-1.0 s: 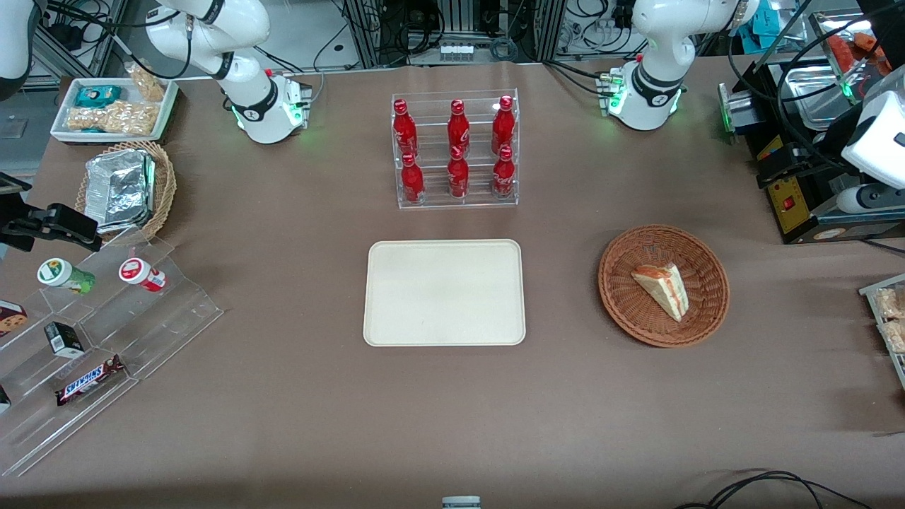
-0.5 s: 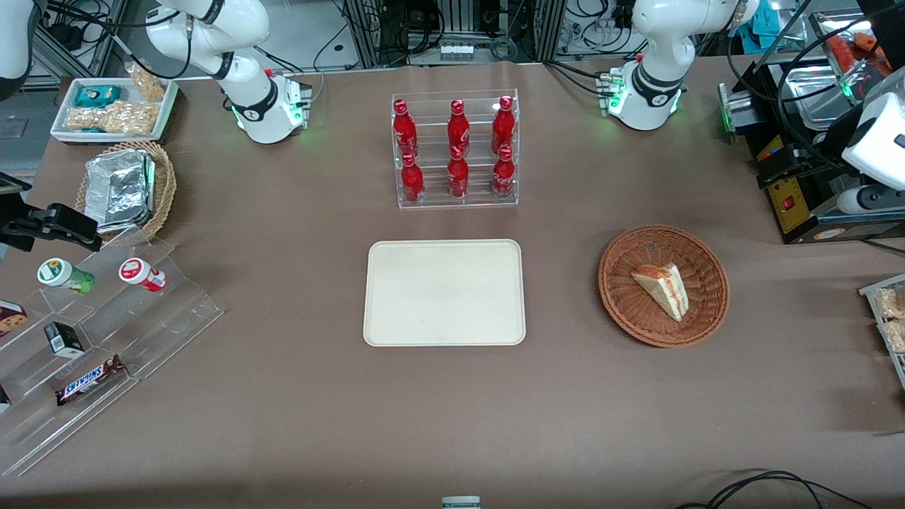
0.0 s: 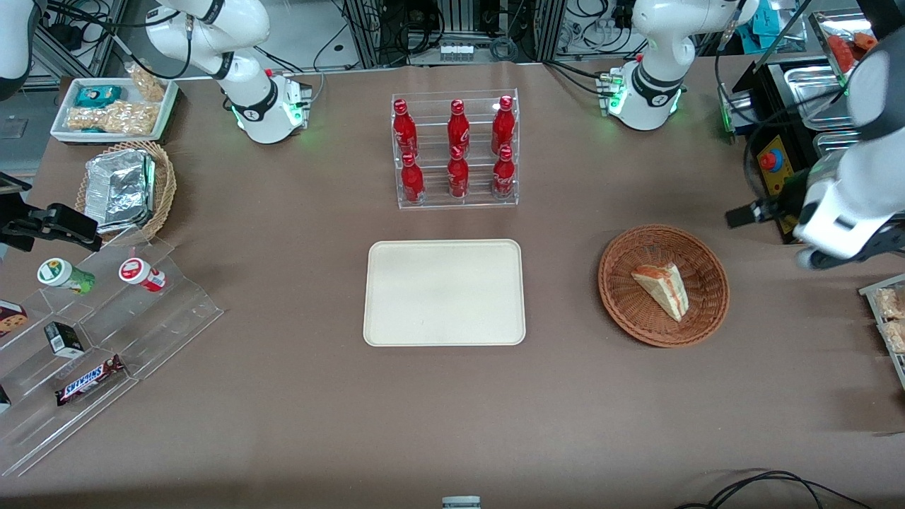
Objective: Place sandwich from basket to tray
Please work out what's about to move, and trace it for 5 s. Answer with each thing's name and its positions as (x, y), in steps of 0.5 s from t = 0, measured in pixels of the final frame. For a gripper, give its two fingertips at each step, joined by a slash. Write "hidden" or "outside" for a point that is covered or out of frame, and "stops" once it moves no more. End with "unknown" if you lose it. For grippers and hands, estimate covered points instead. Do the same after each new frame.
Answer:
triangular sandwich: (663, 288) (663, 288) (663, 288) (663, 288) (663, 288) (663, 289) (664, 291) (648, 296) (570, 290) (484, 284) (471, 285)
gripper: (729, 221)/(778, 206) (689, 269)/(726, 250) (671, 286)/(697, 261) (666, 289)/(691, 263) (660, 286)/(683, 261) (652, 286)/(676, 261) (657, 283)/(667, 270) (658, 279)/(663, 275) (564, 259)/(570, 257) (473, 262)/(479, 260) (449, 269)/(455, 267)

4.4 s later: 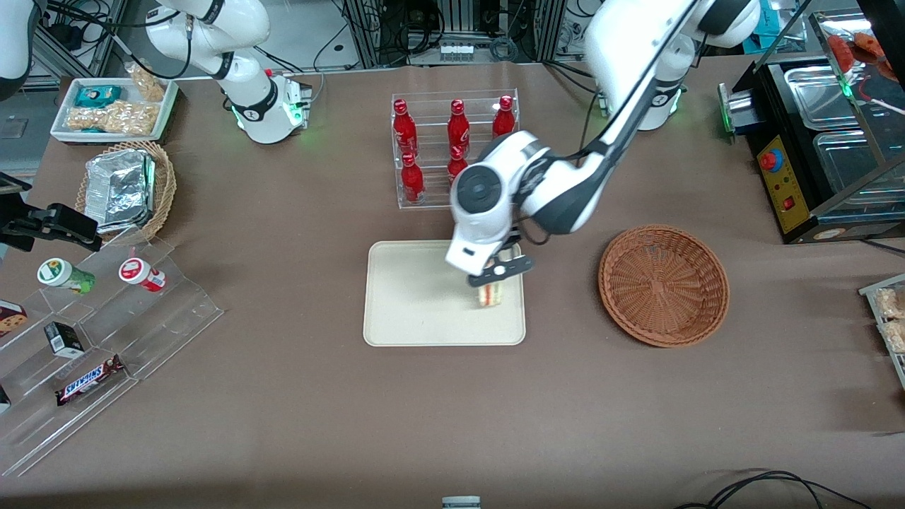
triangular sandwich: (488, 284) (475, 285) (462, 285) (451, 286) stops
gripper: (486, 256)/(492, 255) (452, 268)/(458, 266) (443, 279)/(466, 272) (447, 289)/(484, 276) (571, 266)/(620, 253) (708, 234)/(758, 217) (730, 203)/(783, 192) (742, 195)/(799, 185) (752, 168)/(812, 157) (779, 170)/(837, 156) (764, 178)/(823, 166)

